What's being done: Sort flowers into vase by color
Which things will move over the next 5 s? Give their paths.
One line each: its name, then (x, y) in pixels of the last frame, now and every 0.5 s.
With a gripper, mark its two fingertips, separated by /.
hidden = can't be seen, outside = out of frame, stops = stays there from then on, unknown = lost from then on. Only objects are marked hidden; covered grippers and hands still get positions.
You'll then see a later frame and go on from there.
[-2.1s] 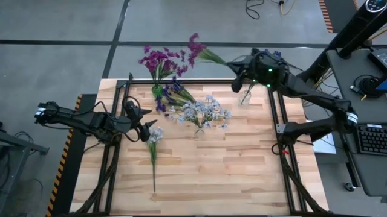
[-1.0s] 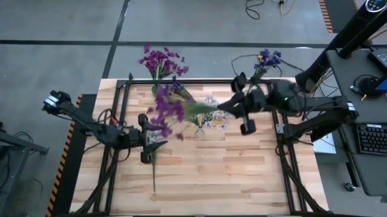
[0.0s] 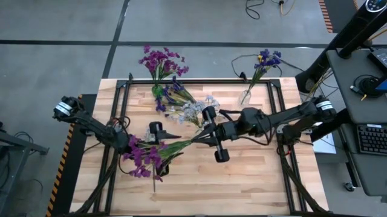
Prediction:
magenta flower bunch: (157, 154) (163, 153) (173, 147) (173, 146) (172, 147) (171, 146) (168, 146) (166, 148) (164, 153) (167, 152) (168, 152)
robot's left gripper: (181, 139)/(183, 153) (180, 138)/(182, 153) (182, 137)/(183, 146) (183, 141)/(184, 144) (181, 142)/(182, 146) (178, 140)/(179, 143) (176, 138)/(177, 142) (174, 141)/(174, 145) (172, 149)/(172, 153) (174, 145)/(175, 149) (178, 141)/(180, 152)
robot's right gripper: (192, 140)/(192, 140) (186, 140)/(186, 140) (186, 139)/(186, 139) (186, 139)/(185, 138) (187, 127)/(187, 127) (195, 148)/(195, 140) (178, 154)/(180, 141) (175, 159)/(176, 146) (172, 158)/(173, 146) (170, 154)/(171, 150) (171, 153)/(171, 152)

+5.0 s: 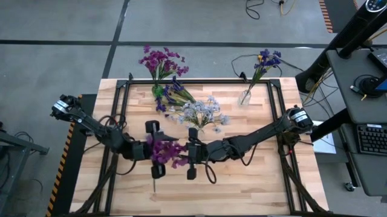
magenta flower bunch: (167, 153) (169, 151) (170, 150) (171, 152) (170, 158) (168, 162) (167, 162) (165, 159) (164, 155) (150, 137) (145, 108)
robot's left gripper: (178, 141)/(180, 152) (167, 135)/(173, 153) (161, 137)/(166, 154) (153, 138)/(160, 155) (158, 154)/(160, 171) (168, 150)/(170, 168) (170, 148)/(172, 167) (175, 144)/(176, 158) (175, 150)/(175, 151) (162, 132)/(162, 133) (153, 101)/(153, 102)
robot's right gripper: (171, 153)/(171, 152) (175, 150)/(175, 149) (178, 149)/(179, 148) (180, 151)/(180, 150) (174, 157)/(174, 156) (170, 159)/(170, 158) (170, 158)/(170, 157) (170, 157)/(170, 155) (170, 156)/(170, 148) (181, 153)/(181, 142) (204, 139)/(203, 127)

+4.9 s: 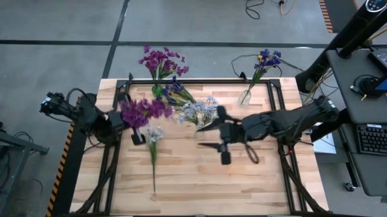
magenta flower bunch: (145, 113) (145, 85) (148, 67) (146, 69) (146, 67) (147, 64) (148, 64) stops
robot's left gripper: (155, 109)/(155, 110) (149, 83)/(149, 83) (155, 68)/(155, 68) (154, 71)/(154, 71) (151, 69)/(151, 69) (152, 64)/(152, 64) stops
robot's right gripper: (199, 143)/(198, 131) (211, 120)/(211, 110) (209, 101)/(210, 92) (210, 110)/(210, 101) (211, 107)/(212, 98) (210, 106)/(210, 97) stops

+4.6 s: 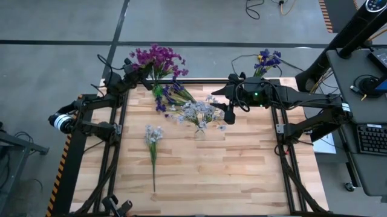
magenta flower bunch: (150, 64) (150, 64) (151, 65) (150, 66) (150, 66) (147, 71) (142, 77) (139, 77) (140, 78) (142, 81) (142, 82)
robot's left gripper: (152, 63)/(153, 63) (153, 63)/(153, 64) (153, 64)/(153, 65) (152, 64)/(154, 66) (150, 68)/(154, 73) (149, 73)/(153, 78) (150, 74)/(152, 76) (150, 73)/(150, 74) (149, 73)/(151, 75) (149, 77)/(154, 83) (146, 84)/(152, 90)

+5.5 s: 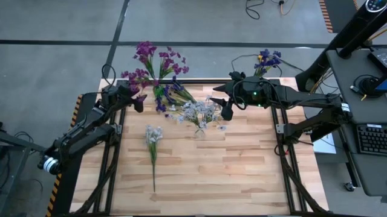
robot's left gripper: (140, 90)/(147, 95) (137, 94)/(144, 97) (136, 93)/(142, 96) (136, 95)/(141, 96) (129, 91)/(135, 94) (125, 87)/(128, 94) (129, 79)/(132, 89) stops
robot's right gripper: (210, 98)/(213, 90) (210, 99)/(213, 90) (210, 99)/(213, 91) (210, 100)/(213, 91) (211, 100)/(213, 92) (211, 90)/(215, 82) (208, 70)/(213, 63) (207, 68)/(212, 62) (215, 81)/(218, 75) (222, 99)/(224, 92) (220, 115)/(222, 108)

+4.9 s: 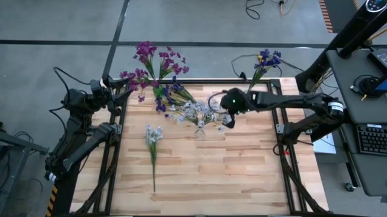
pale blue flower bouquet: (200, 114) (201, 113) (203, 112) (206, 112) (209, 113) stops
robot's right gripper: (220, 114)/(222, 107) (215, 115)/(218, 109) (213, 114)/(216, 109) (214, 111)/(217, 105) (220, 113)/(223, 107) (225, 112)/(228, 106) (223, 109)/(226, 102) (230, 107)/(234, 101) (231, 112)/(235, 106) stops

